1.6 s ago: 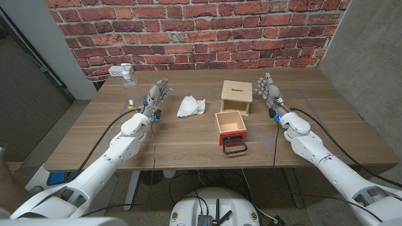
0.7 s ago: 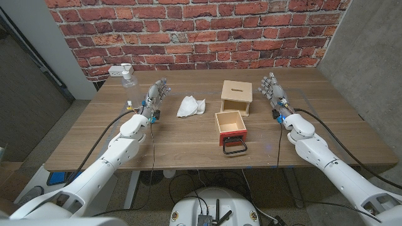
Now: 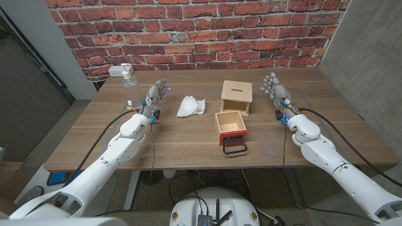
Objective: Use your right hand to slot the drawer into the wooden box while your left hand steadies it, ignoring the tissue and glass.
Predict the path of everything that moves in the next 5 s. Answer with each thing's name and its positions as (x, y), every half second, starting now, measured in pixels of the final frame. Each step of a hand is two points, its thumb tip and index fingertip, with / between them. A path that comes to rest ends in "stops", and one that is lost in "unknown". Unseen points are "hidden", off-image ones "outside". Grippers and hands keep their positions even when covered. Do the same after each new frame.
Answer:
right robot hand: (272, 73)/(266, 76) (273, 73)/(268, 75) (272, 73)/(268, 75) (268, 75)/(267, 75) (263, 78)/(265, 76) (257, 83)/(259, 78) (250, 91)/(254, 81) (245, 98)/(250, 85) (242, 105)/(247, 88) (239, 111)/(243, 92) (239, 118)/(241, 96)

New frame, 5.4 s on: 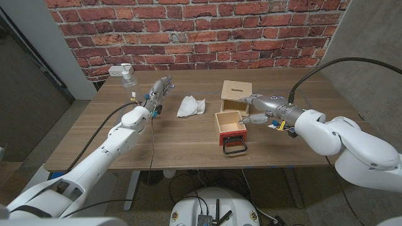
right robot hand: (239, 122)/(240, 99) (240, 127)/(237, 105) (237, 131)/(233, 108) (234, 133)/(229, 111) (231, 136)/(225, 115) (231, 137)/(224, 117) (231, 138)/(224, 120) (231, 139)/(223, 122) (231, 140)/(222, 123) stops

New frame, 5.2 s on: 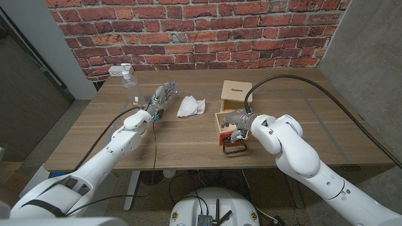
red-fronted wooden drawer with black handle: (231, 129) (231, 129) (231, 129) (231, 129) (231, 129) (231, 129) (232, 129) (234, 129) (236, 128) (238, 126) (239, 125)
left robot hand: (168, 85)/(174, 82) (168, 85)/(174, 83) (168, 86)/(175, 83) (168, 87)/(175, 84) (168, 87)/(175, 85) (168, 87)/(175, 85) (169, 87)/(175, 84) (170, 84)/(177, 81) (172, 80)/(179, 78) (174, 76)/(182, 73) (178, 72)/(186, 69)
right robot hand: (232, 140)/(222, 126) (232, 139)/(223, 127) (232, 138)/(224, 128) (232, 137)/(224, 129) (232, 136)/(224, 129) (232, 136)/(225, 130) (233, 136)/(225, 130) (234, 135)/(227, 129) (237, 134)/(229, 128) (238, 132)/(231, 126) (240, 130)/(232, 124)

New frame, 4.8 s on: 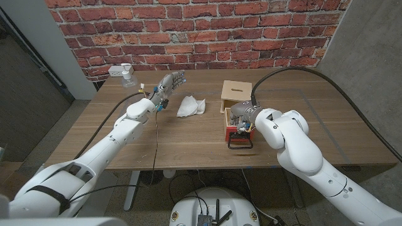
left robot hand: (176, 74)/(183, 71) (181, 70)/(189, 67) (186, 67)/(194, 64) (192, 65)/(200, 62) (200, 67)/(208, 64) (207, 70)/(213, 66) (212, 75)/(218, 69) (216, 80)/(222, 73) (217, 87)/(225, 80) (215, 90)/(226, 83) (218, 93)/(227, 87)
right robot hand: (239, 131)/(232, 125) (240, 129)/(233, 123) (240, 128)/(234, 121) (239, 126)/(233, 120) (236, 126)/(231, 119) (235, 125)/(230, 119) (234, 125)/(230, 119) stops

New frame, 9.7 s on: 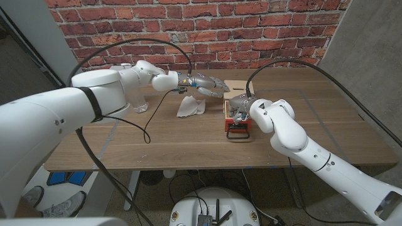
right robot hand: (236, 122)/(231, 115) (237, 122)/(232, 114) (237, 121)/(232, 114) (238, 121)/(233, 113) (238, 120)/(233, 113) (239, 119)/(234, 112) (239, 118)/(234, 111) (239, 118)/(234, 111) (239, 117)/(235, 110) (241, 116)/(236, 109) (242, 115)/(238, 108)

